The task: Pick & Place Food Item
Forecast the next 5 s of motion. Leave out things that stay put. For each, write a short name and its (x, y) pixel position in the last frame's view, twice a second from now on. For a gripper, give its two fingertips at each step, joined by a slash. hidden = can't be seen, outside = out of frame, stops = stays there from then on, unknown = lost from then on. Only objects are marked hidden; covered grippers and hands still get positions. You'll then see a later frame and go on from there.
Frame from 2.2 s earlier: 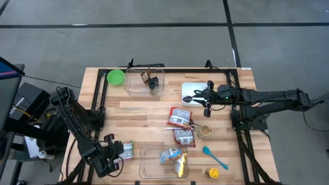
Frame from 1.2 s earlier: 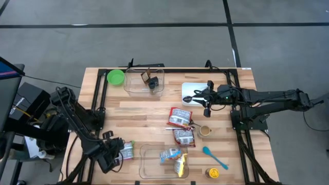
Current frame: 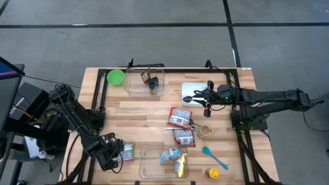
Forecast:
green and pink snack bag: (122, 153) (122, 153) (122, 153) (122, 153) (124, 153) (127, 153) (129, 153) (131, 153) (131, 153) (129, 152) (132, 149)
robot's left gripper: (119, 152)/(119, 153) (108, 155)/(109, 160) (108, 153)/(108, 158) (108, 150)/(109, 159) (109, 150)/(110, 158) (114, 152)/(114, 157) (117, 154)/(117, 156) (118, 155)/(118, 155) (121, 152)/(121, 152) (123, 149)/(123, 149) (125, 147)/(125, 147)

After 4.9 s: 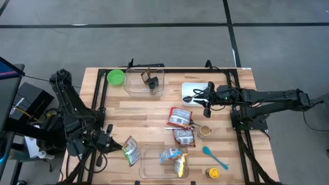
green and pink snack bag: (131, 151) (136, 144) (142, 138) (148, 136) (154, 141) (155, 147) (148, 160) stops
robot's left gripper: (124, 149)/(124, 149) (128, 138)/(128, 138) (133, 134)/(133, 134) (144, 132)/(144, 132) (149, 140)/(149, 140) (150, 145)/(150, 145) (144, 156)/(144, 156) (142, 160)/(142, 160) stops
robot's right gripper: (193, 100)/(194, 98) (192, 99)/(193, 96) (192, 98)/(193, 96) (191, 104)/(191, 102) (191, 110)/(191, 107) stops

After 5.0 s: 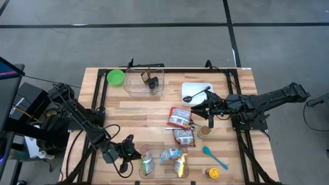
robot's left gripper: (142, 157)/(142, 159) (141, 155)/(140, 159) (141, 137)/(141, 142) (142, 111)/(144, 114) (139, 92)/(142, 94) (145, 95)/(147, 98) (148, 99)/(149, 102) (150, 102)/(151, 105) stops
robot's right gripper: (191, 111)/(191, 109) (191, 111)/(191, 109) (191, 111)/(191, 109) (191, 109)/(191, 107) (192, 99)/(193, 97) (193, 93)/(194, 90) (197, 101)/(198, 99) (197, 103)/(198, 101) (196, 109)/(197, 107) (197, 110)/(198, 109) (196, 112)/(198, 110)

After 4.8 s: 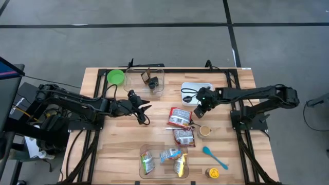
robot's right gripper: (196, 111)/(198, 110) (195, 113)/(196, 112) (192, 114)/(194, 112) (192, 115)/(193, 111) (192, 115)/(192, 108) (191, 116)/(191, 111) stops

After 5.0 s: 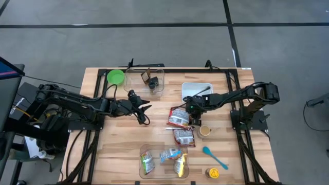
red snack bag: (180, 118) (180, 118) (180, 118) (180, 118) (179, 118) (179, 117) (177, 118) (179, 114) (178, 110) (171, 109) (170, 109)
robot's left gripper: (150, 102)/(151, 105) (150, 102)/(151, 105) (150, 102)/(151, 105) (150, 102)/(151, 105) (150, 102)/(152, 105) (150, 100)/(152, 103) (150, 100)/(152, 103) (150, 101)/(152, 103) (150, 101)/(152, 103) (151, 101)/(152, 104) (156, 107)/(156, 110)
robot's right gripper: (190, 115)/(190, 112) (190, 116)/(190, 110) (190, 115)/(190, 111) (190, 115)/(190, 112) (190, 114)/(190, 113) (191, 113)/(191, 113) (187, 112)/(187, 112) (183, 106)/(183, 106) (180, 101)/(180, 101) (176, 102)/(176, 102) (174, 101)/(174, 101)

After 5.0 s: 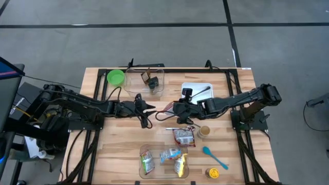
robot's left gripper: (156, 107)/(156, 110) (155, 106)/(157, 113) (159, 109)/(160, 117) (159, 109)/(161, 116) (160, 110)/(161, 115) (160, 111)/(161, 115) (160, 110)/(161, 116) (161, 109)/(162, 115) (161, 109)/(162, 115) (162, 107)/(164, 114) (163, 109)/(163, 112)

